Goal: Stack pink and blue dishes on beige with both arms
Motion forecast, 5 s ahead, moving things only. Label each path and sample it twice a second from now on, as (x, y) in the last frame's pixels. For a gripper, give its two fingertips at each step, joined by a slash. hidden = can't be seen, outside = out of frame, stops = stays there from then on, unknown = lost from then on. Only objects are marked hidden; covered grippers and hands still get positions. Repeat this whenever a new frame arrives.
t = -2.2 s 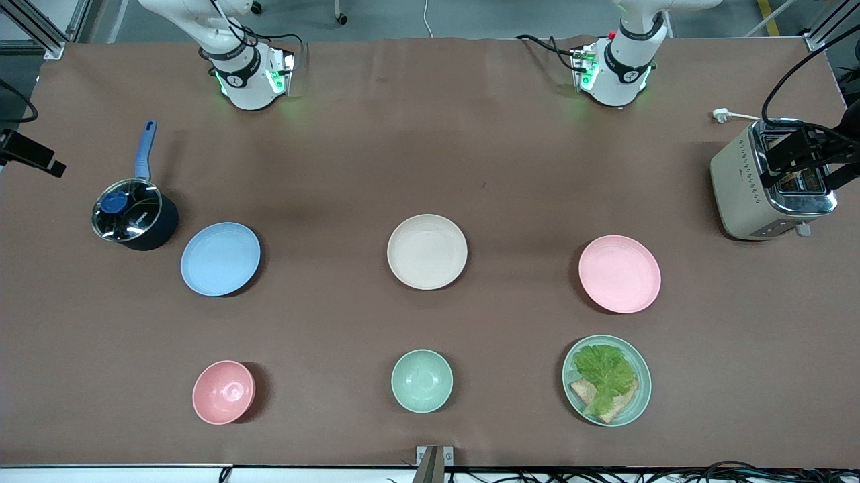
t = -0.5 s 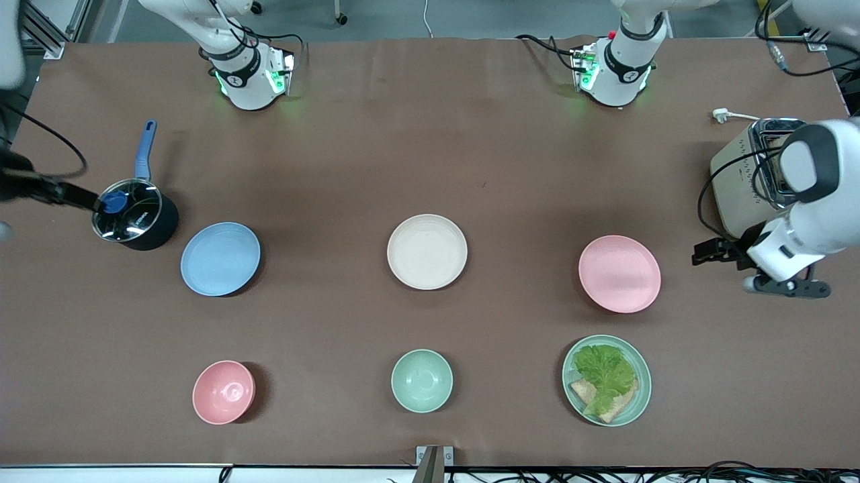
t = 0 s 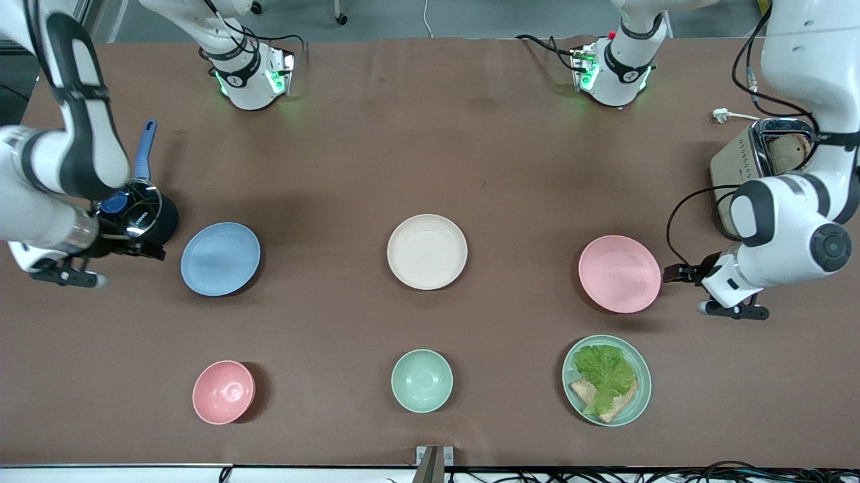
pink plate: (619, 274) (619, 274) (619, 274) (591, 274) (563, 274) (489, 272) (438, 268) (432, 258) stops
blue plate: (220, 259) (220, 259) (220, 259) (220, 259) (220, 259) (215, 264) (214, 265) (221, 259) (268, 257) (301, 255) (301, 256)
robot's left gripper: (665, 280)/(696, 283) (647, 281)/(669, 284) (644, 281)/(658, 282) (649, 278)/(652, 278) (603, 275)/(606, 275) (514, 268)/(517, 268) (468, 263)/(470, 263) (466, 256)/(468, 256) stops
robot's right gripper: (122, 250)/(160, 256) (160, 260)/(192, 264) (175, 260)/(197, 263) (180, 260)/(197, 262) (184, 258)/(196, 260) (188, 258)/(190, 258) (166, 264)/(167, 264) (177, 258)/(178, 258) (243, 253)/(245, 253) (258, 252)/(259, 252) (258, 253)/(260, 253)

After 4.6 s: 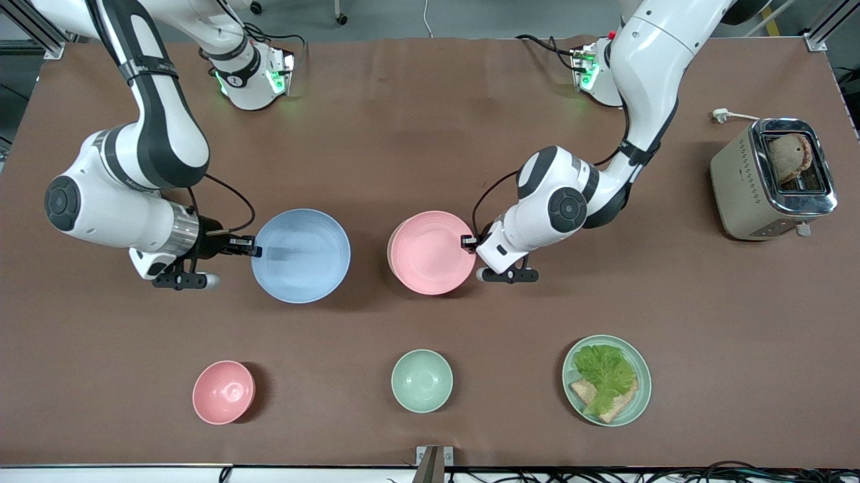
blue plate: (301, 255) (301, 256) (307, 255) (335, 250) (382, 243) (427, 244) stops
robot's left gripper: (469, 251)/(471, 251) (468, 250)/(469, 250) (463, 254)/(465, 254) (460, 253)/(465, 253) (449, 253)/(477, 254) (539, 272)/(579, 272) (627, 248)/(676, 249) (694, 209)/(751, 207) (754, 160)/(815, 155) (755, 160)/(815, 156) (756, 170)/(817, 167)
robot's right gripper: (258, 252)/(259, 252) (258, 253)/(260, 253) (261, 253)/(263, 253) (293, 246)/(295, 246) (340, 238)/(342, 238) (387, 237)/(388, 237) (400, 237)/(402, 237) (396, 237)/(399, 237) (371, 234)/(398, 238) (253, 236)/(292, 244) (119, 212)/(161, 226)

